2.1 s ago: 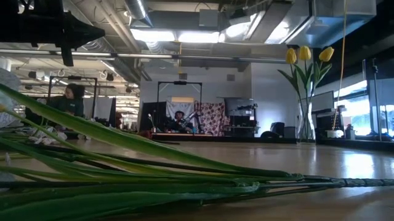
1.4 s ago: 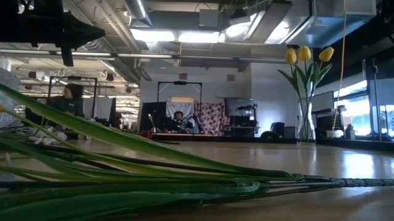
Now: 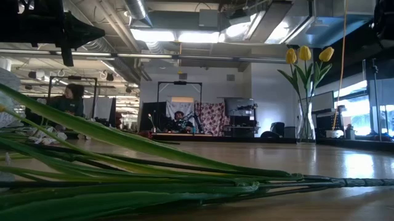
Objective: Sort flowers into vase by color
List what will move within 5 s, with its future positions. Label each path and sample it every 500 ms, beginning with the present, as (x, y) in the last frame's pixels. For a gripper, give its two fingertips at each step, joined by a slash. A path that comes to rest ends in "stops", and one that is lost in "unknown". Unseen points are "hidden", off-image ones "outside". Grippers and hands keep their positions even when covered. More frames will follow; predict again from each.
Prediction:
red artificial flower: (130, 135) (130, 135) (130, 135) (130, 135) (130, 135) (130, 135) (135, 135) (142, 129) (151, 113) (171, 18) hidden
robot's left gripper: (105, 33)/(105, 33) (105, 33)/(105, 33) (104, 27)/(104, 27) (126, 57)/(126, 57) (111, 108)/(111, 108) (101, 130)/(103, 132) (110, 136)/(111, 138) (116, 142)/(117, 144) (131, 137)/(131, 137) (180, 29)/(180, 29) outside
robot's right gripper: outside outside outside/(216, 9) (195, 29)/(202, 38) (194, 15)/(197, 29) (197, 14)/(199, 29) (196, 13)/(199, 30) (196, 13)/(200, 30) (199, 0)/(200, 18) outside outside

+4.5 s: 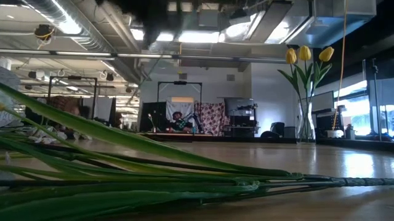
red artificial flower: (171, 18) hidden (257, 12) hidden (265, 7) hidden hidden hidden hidden hidden hidden
robot's left gripper: (180, 29)/(180, 29) outside outside outside outside outside outside outside outside outside outside

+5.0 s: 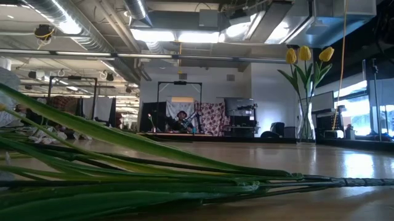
pale pink blossom sprig: (44, 134) (44, 134) (44, 134) (44, 134) (44, 134) (44, 134) (44, 135) (43, 135) (43, 135) (92, 99) (169, 68)
robot's left gripper: outside outside outside outside (75, 68)/(83, 62) (72, 93)/(80, 95) (36, 132)/(47, 135) (37, 125)/(52, 128) (33, 140)/(48, 143) (112, 107)/(113, 107) outside

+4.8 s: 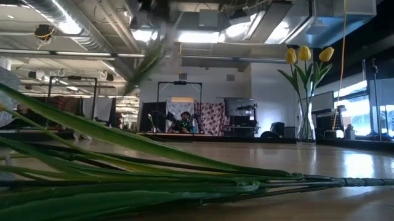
pale pink blossom sprig: (155, 52) (190, 92) (226, 131) (233, 139) stops
robot's left gripper: (179, 20)/(181, 17) outside outside outside outside outside outside outside outside outside outside

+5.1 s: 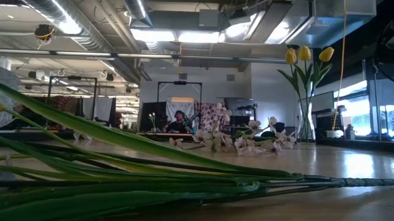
robot's left gripper: outside outside outside outside outside outside outside (225, 29)/(235, 16) (209, 87)/(211, 85) (223, 119)/(221, 120) (225, 144)/(219, 146)

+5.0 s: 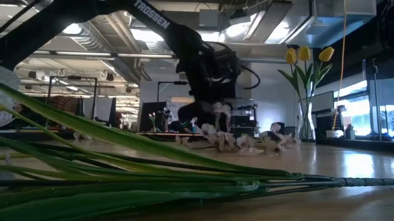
pale pink blossom sprig: (235, 139) (283, 141) (231, 117) (231, 128) (230, 139) (234, 142) (240, 3) hidden hidden hidden hidden
robot's left gripper: (225, 144)/(219, 146) (241, 139)/(241, 139) (206, 93)/(206, 93) (184, 114)/(195, 112) (169, 147)/(187, 146) (183, 152)/(191, 152) outside outside outside stops

